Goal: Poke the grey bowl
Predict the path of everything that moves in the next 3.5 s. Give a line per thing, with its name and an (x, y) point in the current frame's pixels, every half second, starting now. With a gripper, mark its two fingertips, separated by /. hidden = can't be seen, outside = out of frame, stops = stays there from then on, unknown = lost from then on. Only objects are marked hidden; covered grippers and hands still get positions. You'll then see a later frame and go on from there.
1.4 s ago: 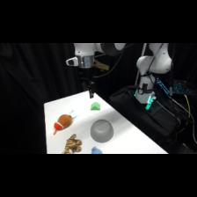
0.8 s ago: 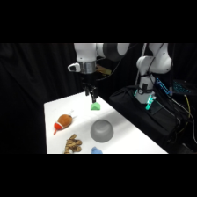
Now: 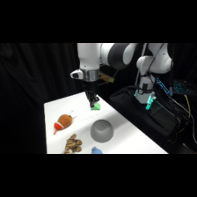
black two-finger robot gripper: (92, 107)/(91, 106) (97, 114)/(96, 113) (102, 120)/(101, 119) (104, 125)/(103, 124) (105, 126)/(104, 124) (103, 120)/(102, 119) (100, 113)/(99, 112) (99, 109)/(93, 103)

